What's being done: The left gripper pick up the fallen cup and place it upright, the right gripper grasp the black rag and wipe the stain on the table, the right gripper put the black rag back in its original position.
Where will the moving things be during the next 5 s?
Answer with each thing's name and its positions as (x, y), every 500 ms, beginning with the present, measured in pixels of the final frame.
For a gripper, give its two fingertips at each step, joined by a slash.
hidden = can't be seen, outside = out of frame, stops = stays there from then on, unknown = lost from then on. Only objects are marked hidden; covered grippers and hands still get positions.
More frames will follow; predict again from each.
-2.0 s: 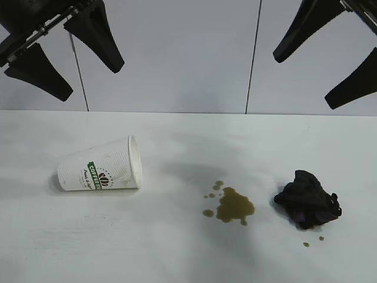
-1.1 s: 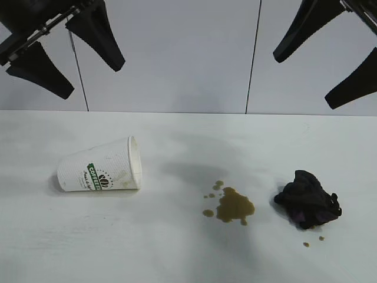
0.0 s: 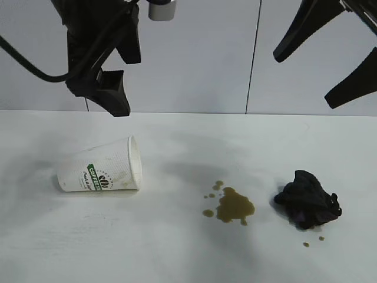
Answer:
white paper coffee cup: (101, 167) (101, 167) (98, 165) (99, 163) (116, 130) (118, 61) (84, 85) (93, 127) (97, 139) (89, 144) (77, 150)
robot's left gripper: (132, 77)/(119, 111) (137, 141)/(125, 172) (124, 149)/(117, 178) (120, 160)/(113, 188) (140, 123)/(141, 145) (130, 25)/(139, 33) (91, 66)/(95, 83) (109, 111)/(114, 125) (111, 125)/(115, 141) (107, 131)/(112, 150) (84, 138)/(86, 157)
robot's right gripper: (288, 72)/(320, 100) (288, 72)/(320, 99) (287, 70)/(319, 97) (288, 70)/(320, 97) (288, 69)/(320, 96) (290, 71)/(322, 97) (291, 72)/(323, 97) (291, 71)/(324, 96) (293, 72)/(325, 96) (293, 71)/(325, 95) (292, 69)/(324, 93)

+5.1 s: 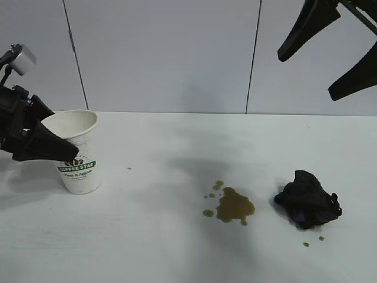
black rag: (307, 200) (307, 200) (307, 200) (307, 200) (307, 200) (307, 200) (307, 200) (307, 200) (307, 200) (308, 201) (304, 184)
robot's left gripper: (76, 144)/(76, 163) (51, 171)/(50, 189) outside outside stops
robot's right gripper: (292, 69)/(324, 92) (292, 68)/(324, 92) (293, 68)/(324, 91) (293, 68)/(324, 91) (293, 68)/(324, 91) (298, 75)/(330, 96) (310, 119)/(343, 135) (324, 178)/(355, 183) (315, 191)/(345, 195) (290, 187)/(318, 189) (302, 210)/(327, 209)

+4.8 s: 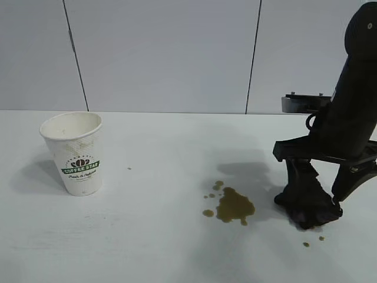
black rag: (308, 201) (300, 165) (230, 149) (202, 214) (223, 210) (232, 206) (204, 195) (223, 184) (220, 184) (221, 187) (254, 202)
robot's right gripper: (303, 202)/(331, 201) (307, 209)/(315, 209) (227, 149)/(235, 149) (197, 218)/(204, 216) (221, 215)/(228, 213) (247, 205)/(254, 204) (190, 198)/(197, 198) (217, 178)/(223, 177) (228, 206)/(235, 204) (208, 177)/(214, 176) (255, 222)/(262, 219)

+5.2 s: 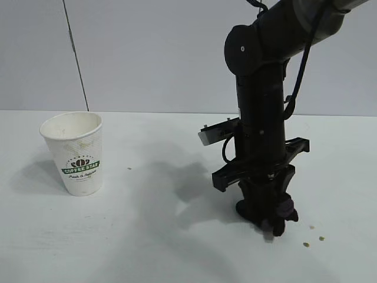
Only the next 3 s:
black rag: (267, 209) (281, 189) (230, 179) (230, 193) stops
robot's right gripper: (265, 216)/(271, 213) (291, 198)/(298, 196) (226, 186)/(234, 185) (224, 157)/(250, 154) (375, 57)/outside outside outside

